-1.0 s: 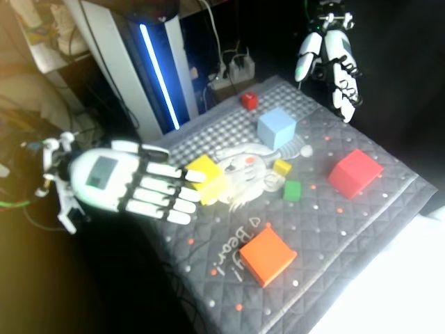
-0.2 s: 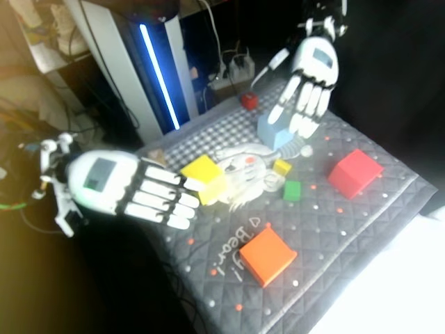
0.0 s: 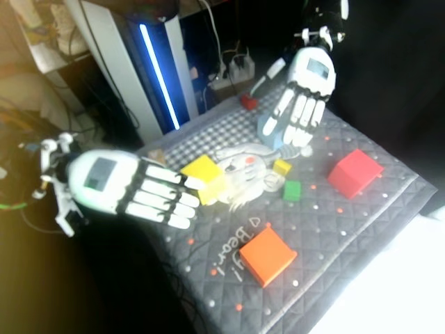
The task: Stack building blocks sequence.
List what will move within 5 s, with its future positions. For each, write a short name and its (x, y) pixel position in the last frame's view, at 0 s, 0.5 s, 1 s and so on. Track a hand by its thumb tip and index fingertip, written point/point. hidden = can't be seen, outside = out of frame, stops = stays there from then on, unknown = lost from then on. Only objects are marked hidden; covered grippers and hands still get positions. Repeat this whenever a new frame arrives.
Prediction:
light blue cube: (276, 128) (277, 127) (280, 125) (334, 109) (390, 116) (387, 137) (370, 146) (366, 151) (367, 154) stops
right robot hand: (250, 94)/(266, 134) (265, 111)/(266, 147) (268, 111)/(271, 140) (314, 97)/(328, 122) (360, 114)/(391, 133) (357, 132)/(386, 155) (341, 139)/(366, 163) (337, 144)/(362, 169) (339, 147)/(366, 176) (338, 148)/(370, 184) (333, 142)/(374, 177)

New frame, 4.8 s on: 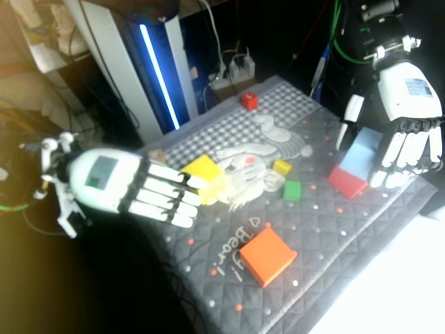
left robot hand: (166, 168)/(206, 184) (170, 167)/(209, 182) (174, 166)/(211, 180) (177, 164)/(214, 177) (185, 165)/(228, 172) (193, 166)/(243, 166) (195, 169)/(235, 168) (226, 200)/(277, 208) (249, 221)/(301, 235) (249, 231)/(299, 241) (254, 229)/(326, 245)
right robot hand: (337, 149)/(372, 186) (326, 132)/(376, 163) (314, 115)/(380, 141) (302, 98)/(384, 118) (293, 86)/(370, 96) (284, 73)/(355, 74) (284, 74)/(354, 75) (284, 77)/(355, 81) (282, 78)/(351, 86) stops

